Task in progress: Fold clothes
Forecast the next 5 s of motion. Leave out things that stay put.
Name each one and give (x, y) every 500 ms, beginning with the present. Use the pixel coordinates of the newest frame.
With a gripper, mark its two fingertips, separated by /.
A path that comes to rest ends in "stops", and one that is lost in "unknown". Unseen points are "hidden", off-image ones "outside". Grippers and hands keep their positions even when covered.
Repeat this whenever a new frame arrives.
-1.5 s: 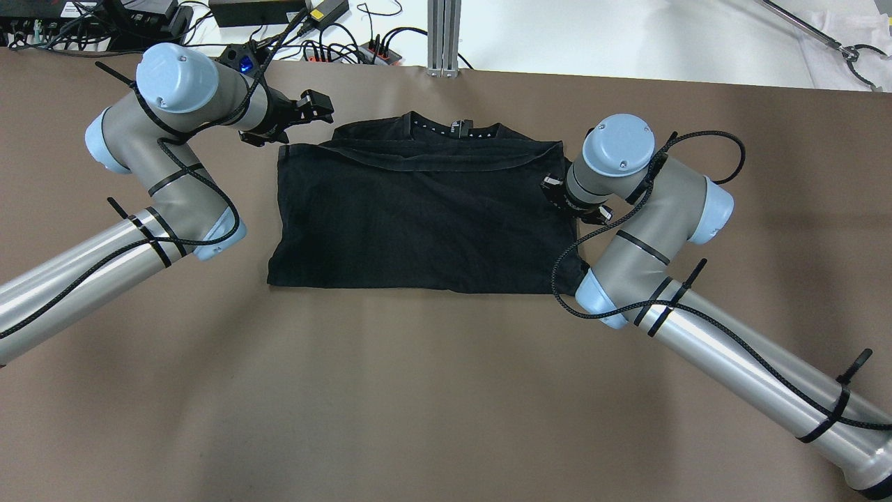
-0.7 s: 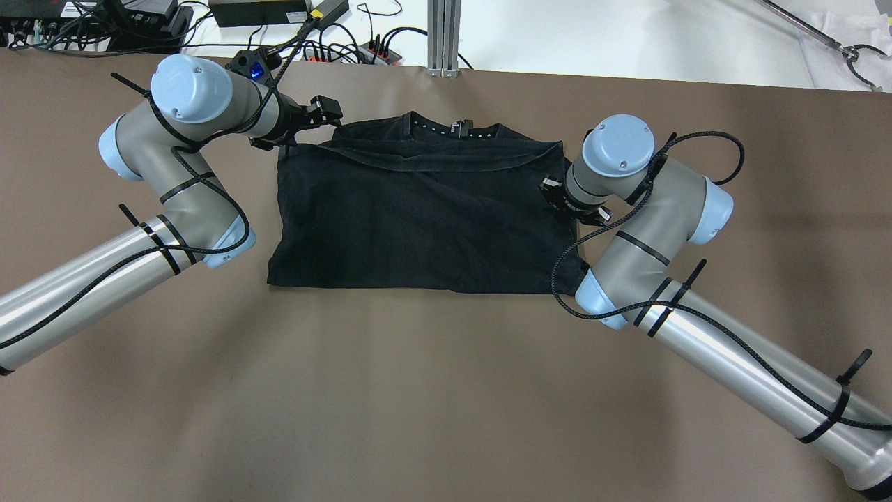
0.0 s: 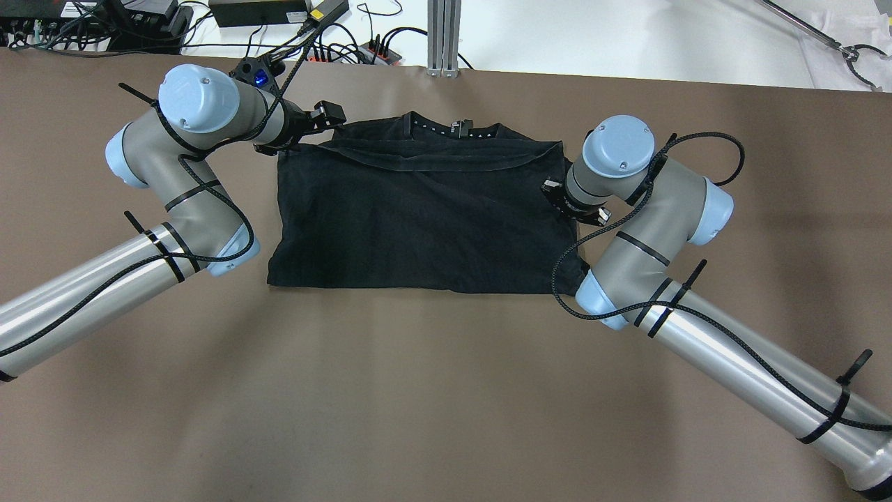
black T-shirt: (424, 212) (450, 213) (477, 213) (484, 214) (488, 215) (488, 215) (488, 215) (488, 216) (490, 233) (489, 298) (486, 351)
robot's left gripper: (301, 145)/(341, 126) (304, 144)/(344, 124) (307, 145)/(347, 125) (316, 151)/(356, 131) (321, 156)/(361, 136) (320, 153)/(360, 133) (320, 152)/(360, 132) (319, 153)/(359, 133) (327, 161)/(366, 141) (335, 161)/(375, 140) (343, 155)/(384, 134)
robot's right gripper: (564, 213)/(565, 214) (578, 200)/(579, 200) (627, 201)/(627, 202) (647, 214)/(667, 224) (652, 234)/(697, 255) (631, 268)/(673, 291) (631, 277)/(666, 297) (637, 284)/(648, 290) (632, 324)/(633, 325) (566, 444)/(567, 445) outside

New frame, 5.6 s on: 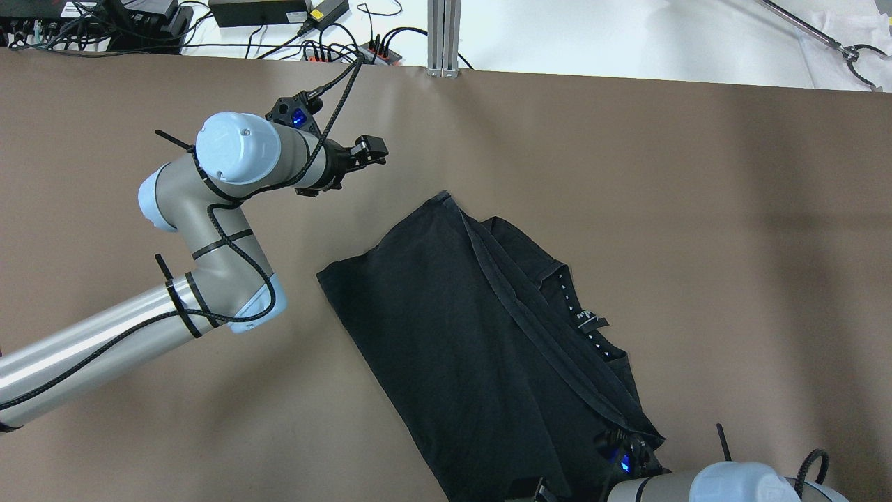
black T-shirt: (484, 361) (484, 361) (484, 361) (484, 361) (480, 355) (462, 325) (456, 298) (456, 287) stops
robot's left gripper: (341, 183)/(381, 160) (312, 234)/(351, 214) (318, 273)/(353, 257) (317, 279)/(346, 266) (336, 272)/(342, 269) (326, 209)/(329, 208) (401, 126)/(404, 125) (412, 118)/(430, 112) (358, 119)/(401, 106) (344, 131)/(387, 118) (334, 138)/(376, 125)
robot's right gripper: outside (509, 480)/outside (505, 466)/outside (501, 460)/(545, 501) (500, 461)/outside (501, 461)/(546, 501) (503, 451)/(548, 488) (514, 431)/(559, 467) (531, 421)/(581, 438) (522, 398)/(546, 395) (519, 397)/(542, 392)

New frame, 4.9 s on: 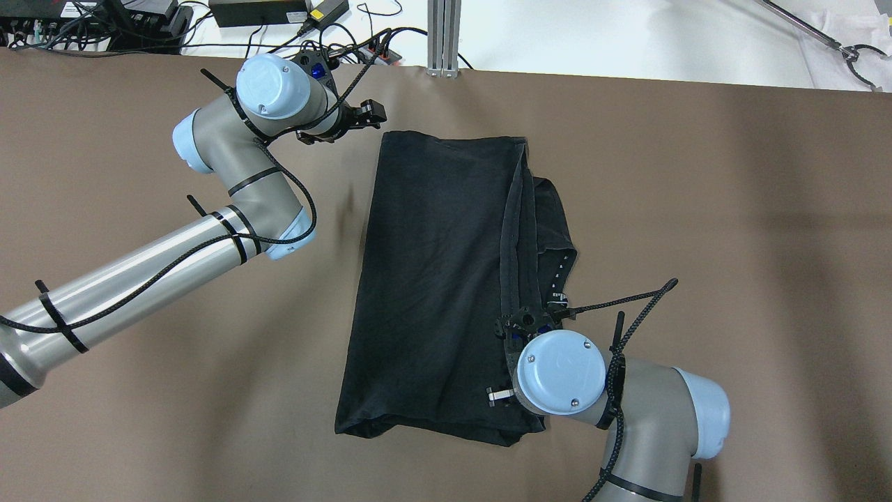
black T-shirt: (454, 287) (454, 287) (454, 287) (454, 287) (476, 331) (478, 342) stops
robot's right gripper: (518, 395)/(541, 390) (521, 402)/(542, 398) (527, 399)/(539, 397) (536, 390)/(537, 390) (573, 470)/(574, 470) (555, 497)/(558, 497) (498, 467)/(549, 496) (498, 435)/(530, 484) (510, 452)/outside (508, 479)/outside (517, 491)/outside

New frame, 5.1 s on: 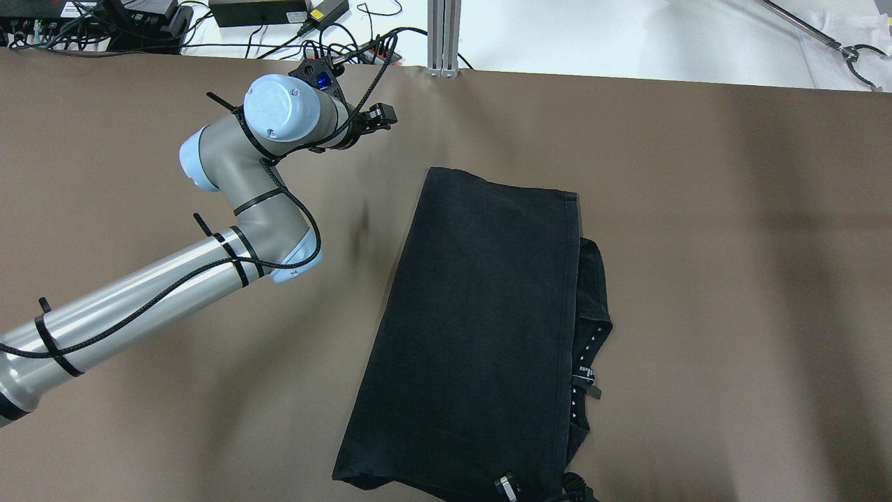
robot's left gripper: (345, 142)/(387, 125) (346, 142)/(388, 125) (348, 150)/(391, 132) (333, 263)/(377, 243) (322, 373)/(363, 354) (340, 438)/(373, 422) (341, 453)/(368, 440) (336, 456)/(362, 444) (346, 462)/(358, 457) (351, 465)/(355, 463) (361, 465)/(362, 464)
robot's right gripper: (518, 491)/outside (519, 499)/outside (523, 492)/(525, 496) (520, 493)/(521, 497) (521, 496)/(523, 500) (521, 496)/(523, 500) (522, 494)/(524, 497) (523, 492)/(525, 495) (525, 484)/(526, 487) (526, 478)/(527, 481) (524, 474)/(526, 477)

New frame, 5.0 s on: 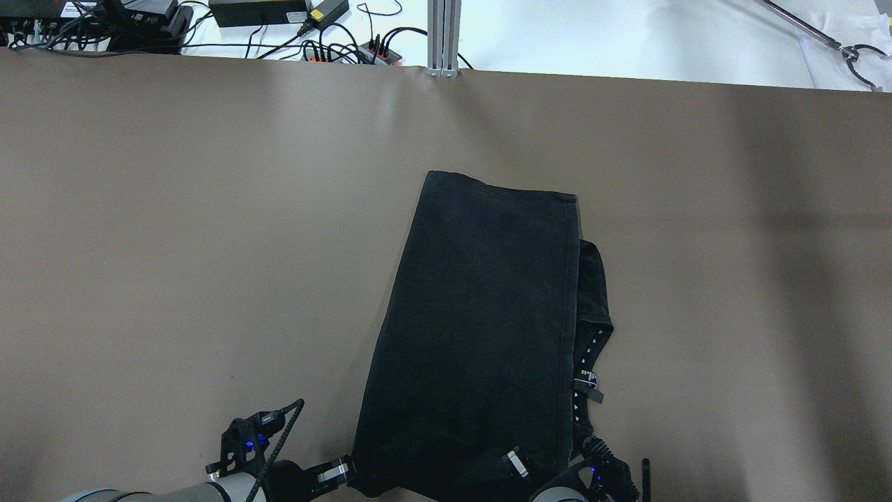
black T-shirt: (479, 344) (478, 349) (483, 361) (489, 335) (489, 304) (498, 283) (502, 268) stops
robot's left gripper: (361, 465)/(362, 464) (358, 460)/(359, 460) (355, 462)/(356, 461) (382, 397)/(382, 397) (400, 266)/(401, 265) (407, 203)/(408, 202) (397, 167)/(417, 152) (389, 157)/(426, 128) (392, 150)/(430, 119) (373, 136)/(411, 104) (348, 146)/(386, 114)
robot's right gripper: (524, 474)/(526, 477) (541, 479)/(543, 482) (566, 497)/(569, 500) (564, 464)/(566, 467) (567, 333)/(569, 336) (582, 260)/(584, 263) (565, 176)/(587, 194) (572, 146)/(610, 173) (530, 233)/(574, 255) (501, 262)/(546, 278) (515, 204)/(559, 214)

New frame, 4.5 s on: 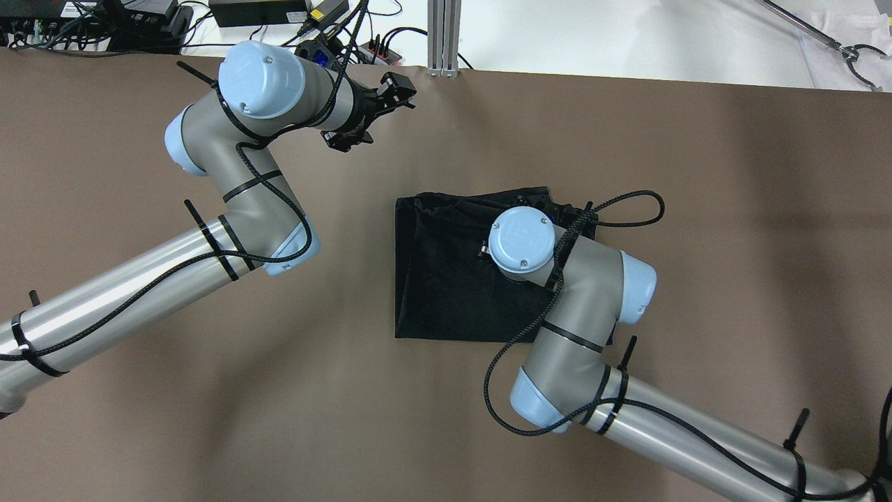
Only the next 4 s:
robot's left gripper: (372, 137)/(410, 105) (348, 147)/(386, 114) (345, 148)/(384, 115) (332, 147)/(372, 117) (180, 108)/(230, 109) outside/(17, 87) outside outside outside
robot's right gripper: (500, 260)/(544, 276) (516, 202)/(561, 212) (504, 184)/(547, 195) (462, 194)/(508, 212) (473, 184)/(522, 194) (593, 121)/(643, 107) (739, 105)/(791, 82) (861, 127)/outside outside

